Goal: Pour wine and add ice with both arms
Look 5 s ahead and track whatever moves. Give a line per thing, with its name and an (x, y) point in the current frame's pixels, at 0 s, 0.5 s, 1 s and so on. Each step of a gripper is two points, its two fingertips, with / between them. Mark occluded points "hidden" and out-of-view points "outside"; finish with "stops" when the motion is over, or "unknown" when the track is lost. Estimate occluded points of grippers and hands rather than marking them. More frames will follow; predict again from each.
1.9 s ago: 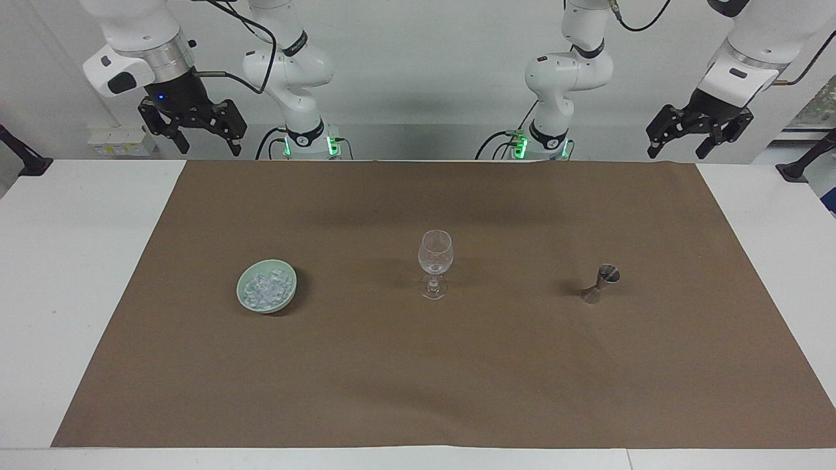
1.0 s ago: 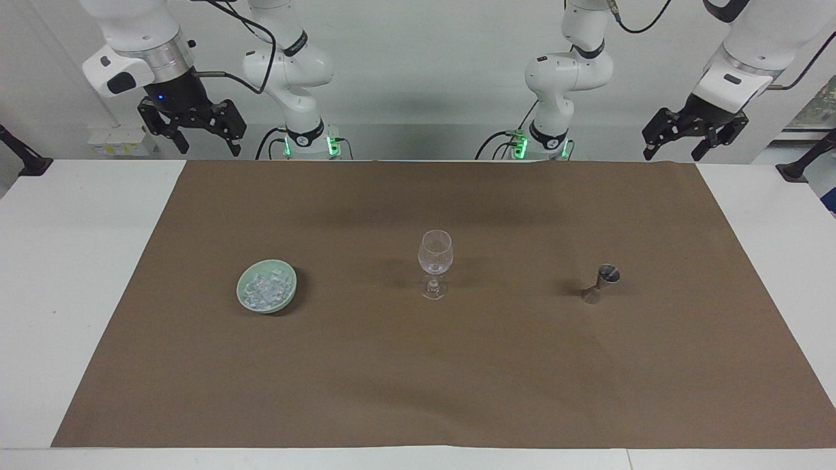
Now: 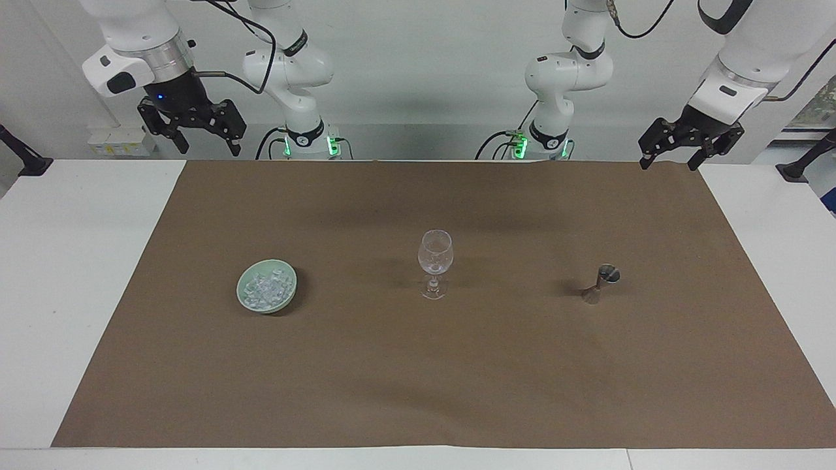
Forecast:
robot's left gripper: (646, 165)/(690, 166) (634, 187)/(675, 184) (646, 204)/(679, 195) (657, 221)/(678, 206) (665, 237)/(673, 214) (666, 256)/(661, 226) (661, 275)/(650, 242) (646, 290)/(634, 257) (641, 291)/(628, 258) (640, 294)/(626, 260) (627, 295)/(614, 263)

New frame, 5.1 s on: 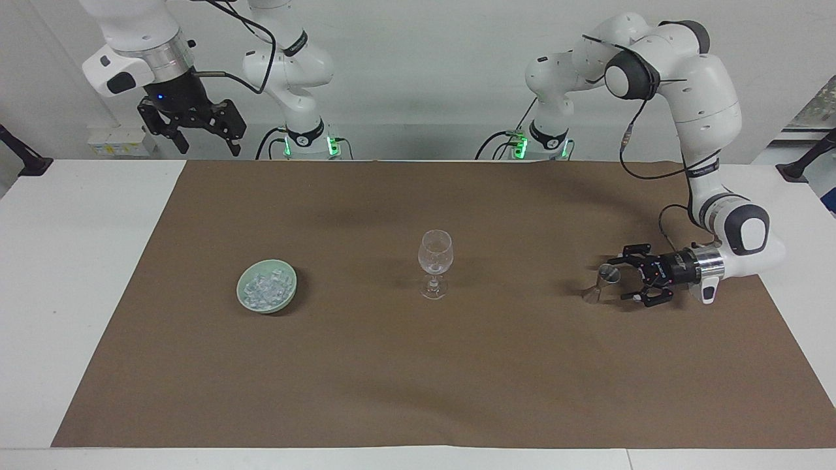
robot's left gripper: (622, 297)/(610, 265) (618, 299)/(604, 267) (618, 302)/(603, 270) (614, 304)/(598, 272) (611, 306)/(596, 274) (610, 305)/(595, 275) (604, 301)/(595, 280) (600, 295)/(596, 286) (601, 295)/(597, 287) (601, 292)/(597, 284) (607, 287)/(603, 280)

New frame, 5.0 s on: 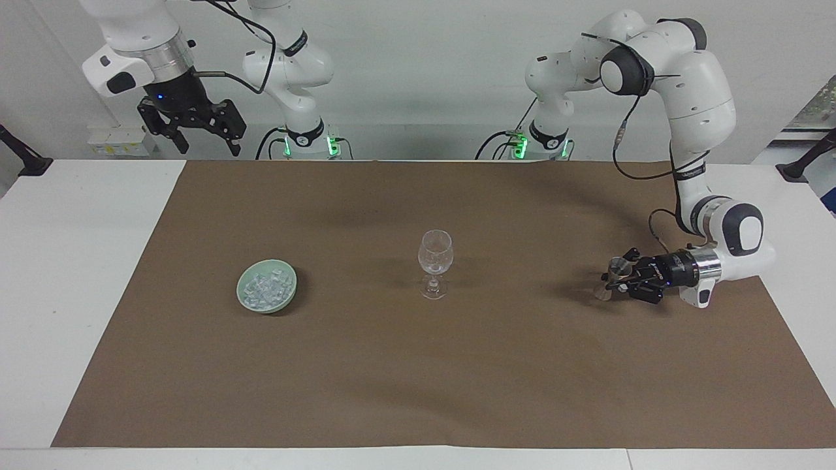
metal jigger: (611, 278) (623, 262) (620, 255) (601, 241) (584, 229) (570, 229) (552, 226) (521, 222) (496, 223) (479, 220) (469, 216)
robot's left gripper: (608, 286)/(604, 279) (618, 270)/(615, 262) (613, 257)/(609, 249) (597, 253)/(594, 244) (579, 240)/(577, 231) (564, 241)/(561, 232) (539, 237)/(537, 228) (514, 231)/(512, 222) (489, 234)/(487, 226) (473, 232)/(471, 224) (468, 228)/(465, 221)

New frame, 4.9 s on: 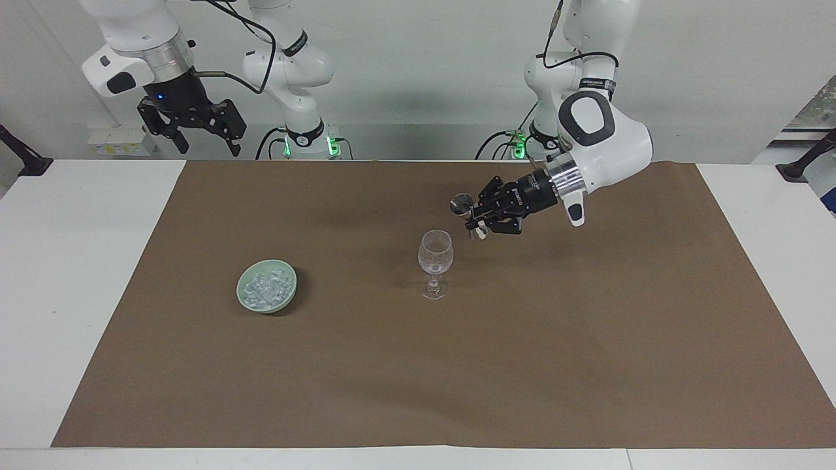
metal jigger: (469, 215) (470, 219) (468, 222) (466, 223) (463, 224) stops

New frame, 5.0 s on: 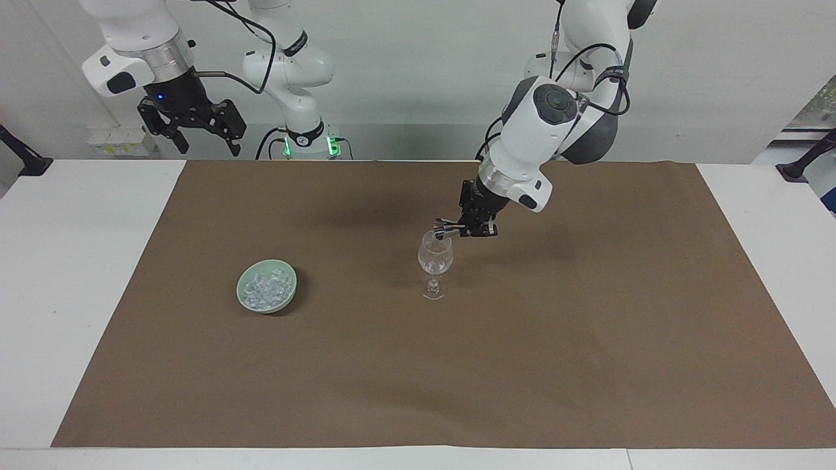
metal jigger: (460, 227) (462, 224) (458, 220) (457, 220) (455, 219) (456, 214) (455, 210) (455, 209) (455, 209) (457, 215) (458, 218)
robot's left gripper: (464, 236)/(461, 228) (467, 233)/(465, 225) (462, 229)/(459, 221) (461, 228)/(458, 221) (461, 226)/(458, 218) (462, 222)/(459, 214) (459, 218)/(456, 211) (458, 217)/(456, 210) (458, 217)/(456, 209) (461, 223)/(458, 215) (463, 225)/(459, 217)

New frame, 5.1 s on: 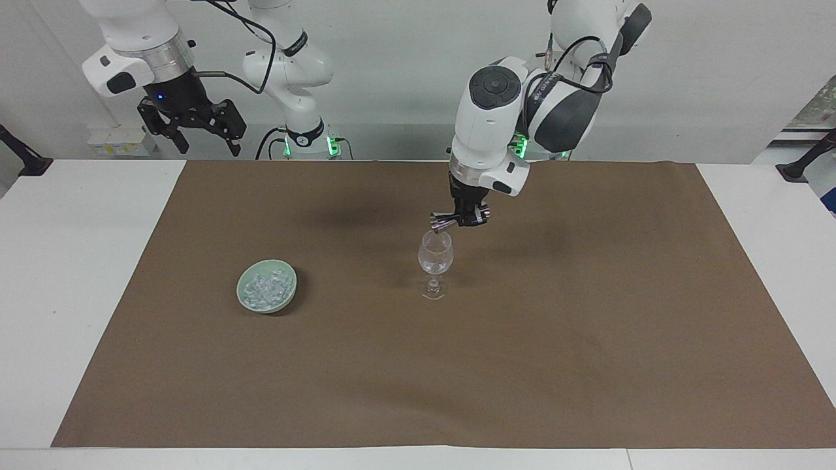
metal jigger: (458, 218) (458, 218) (458, 218) (449, 209) (461, 203) (481, 196) (536, 184) (574, 184) (591, 194) (605, 211) (604, 228)
robot's left gripper: (463, 225)/(459, 217) (463, 225)/(460, 217) (463, 225)/(460, 217) (454, 218)/(451, 210) (453, 214)/(452, 206) (480, 207)/(480, 198) (538, 192)/(539, 183) (577, 194)/(579, 186) (593, 206)/(594, 199) (599, 221)/(599, 213) (597, 239)/(597, 232)

